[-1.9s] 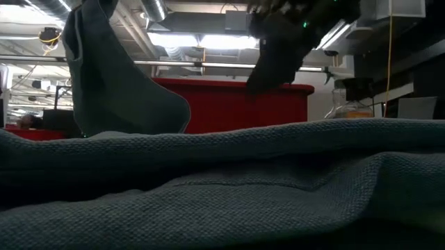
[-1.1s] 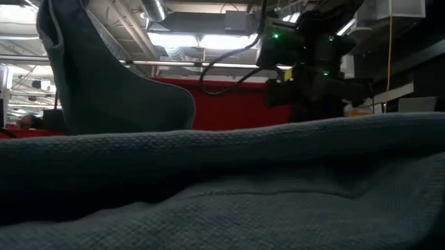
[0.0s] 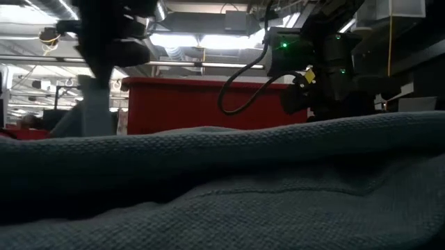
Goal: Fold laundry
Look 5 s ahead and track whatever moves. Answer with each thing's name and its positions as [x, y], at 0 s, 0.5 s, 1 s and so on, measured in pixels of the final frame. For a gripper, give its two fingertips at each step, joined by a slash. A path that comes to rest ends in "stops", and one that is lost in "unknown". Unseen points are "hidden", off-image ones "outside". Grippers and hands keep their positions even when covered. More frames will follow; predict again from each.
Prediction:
robot's left gripper: [105, 86]/[106, 86] [19, 99]/[20, 100] [5, 96]/[5, 96] [74, 62]/[74, 62] outside [249, 5]/[249, 5] [313, 35]/[313, 35] [335, 90]/[335, 90] [328, 90]/[337, 78] [285, 64]/[290, 54] [231, 79]/[234, 70]
robot's right gripper: [366, 171]/[351, 174] [367, 171]/[352, 174] [345, 117]/[332, 125] [325, 114]/[318, 115] [302, 82]/[294, 87] [328, 28]/[316, 38] [338, 13]/[328, 24] [325, 31]/[320, 38] [327, 28]/[321, 37] outside/[334, 5] [333, 26]/[318, 42]

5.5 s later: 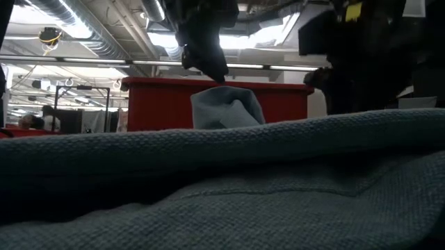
blue-grey knit shirt: [228, 180] [228, 180] [228, 179] [229, 177] [231, 176] [232, 176] [231, 171] [227, 161] [227, 165] [226, 175] [226, 179]
robot's left gripper: [223, 82]/[226, 74] [222, 82]/[225, 74] [203, 94]/[204, 90] [202, 115]/[201, 115] [208, 114]/[207, 115] [221, 114]/[219, 114] [191, 82]/[191, 82] [164, 28]/[164, 28] [177, 48]/[177, 48] [188, 95]/[188, 95] [184, 120]/[184, 120]
robot's right gripper: [352, 131]/[334, 130] [337, 144]/[327, 140] [332, 121]/[329, 120] [331, 81]/[330, 81] [354, 62]/[354, 62] [371, 68]/[370, 68] [350, 56]/[350, 57] [334, 20]/[333, 21] [346, 63]/[346, 63] [332, 102]/[333, 102] [320, 124]/[321, 124]

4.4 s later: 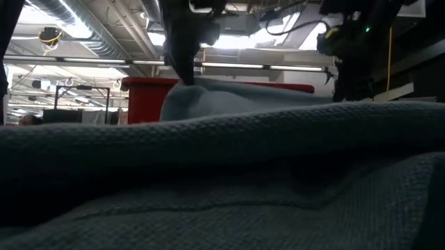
robot's left gripper: [188, 88]/[188, 88] [183, 118]/[183, 118] [184, 118]/[186, 119] [182, 109]/[184, 109] [166, 102]/[168, 102] [152, 132]/[152, 136] [152, 139]/[152, 144] [160, 128]/[160, 134] [159, 134]/[159, 139] [164, 134]/[165, 139] [163, 139]/[164, 139]
robot's right gripper: [340, 99]/[340, 99] [324, 122]/[325, 122] [322, 138]/[322, 137] [327, 138]/[328, 135] [359, 119]/[355, 121] [350, 103]/[340, 111] [342, 102]/[330, 106] [340, 103]/[328, 107] [337, 102]/[326, 106] [341, 100]/[329, 105] [342, 116]/[329, 119]

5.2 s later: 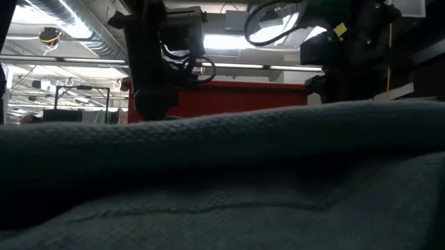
blue-grey knit shirt: [226, 179] [224, 169] [222, 166] [223, 168] stops
robot's left gripper: [158, 143]/[158, 143] [142, 97]/[142, 97] [110, 78]/[110, 78] [90, 110]/[90, 110] [109, 102]/[109, 94] [124, 54]/[124, 40] [95, 74]/[98, 70] [93, 81]/[98, 77] [96, 80]/[101, 75] [108, 78]/[114, 72] [97, 118]/[102, 113]
robot's right gripper: [340, 122]/[328, 123] [333, 113]/[329, 114] [342, 99]/[338, 100] [348, 94]/[338, 100] [313, 77]/[301, 87] [266, 39]/[257, 52] outside/[187, 17] [109, 64]/[118, 69] [110, 108]/[120, 103] [124, 120]/[130, 114] [126, 120]/[129, 117]

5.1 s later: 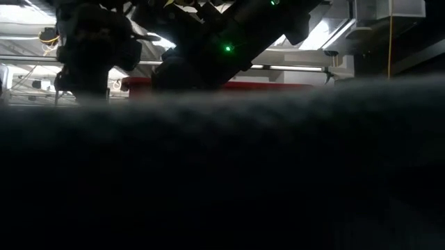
robot's left gripper: [97, 116]/[102, 111] [98, 117]/[103, 109] [89, 136]/[94, 128] [95, 119]/[99, 108] [107, 120]/[107, 120] [117, 137]/[117, 137] [121, 137]/[125, 134] [133, 116]/[137, 111] [103, 99]/[105, 91] [87, 100]/[87, 90] [89, 116]/[90, 112]
robot's right gripper: [127, 121]/[130, 118] [128, 121]/[130, 119] [128, 121]/[130, 118] [128, 121]/[130, 118] [117, 121]/[118, 121] [117, 126]/[117, 126] [119, 125]/[120, 125] [136, 65]/[138, 67] [156, 50]/[157, 56] [155, 78]/[157, 81] [141, 58]/[142, 65]

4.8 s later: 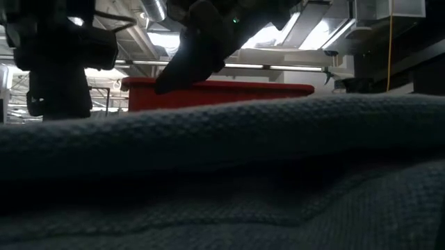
robot's left gripper: [87, 116]/[88, 110] [105, 117]/[106, 115] [115, 125]/[122, 118] [115, 125]/[124, 116] [86, 136]/[97, 128] [92, 139]/[102, 132] [104, 145]/[104, 145] [129, 136]/[129, 136] [141, 130]/[146, 127] [136, 118]/[139, 109] [109, 99]/[111, 90]
robot's right gripper: [154, 76]/[156, 80] [105, 39]/[109, 47] [87, 106]/[94, 107] [92, 125]/[100, 123] [99, 128]/[100, 128] [98, 128]/[98, 128] [93, 128]/[93, 128] [88, 127]/[88, 127] [87, 124]/[90, 124] [142, 46]/[143, 50] [261, 117]/[255, 116]

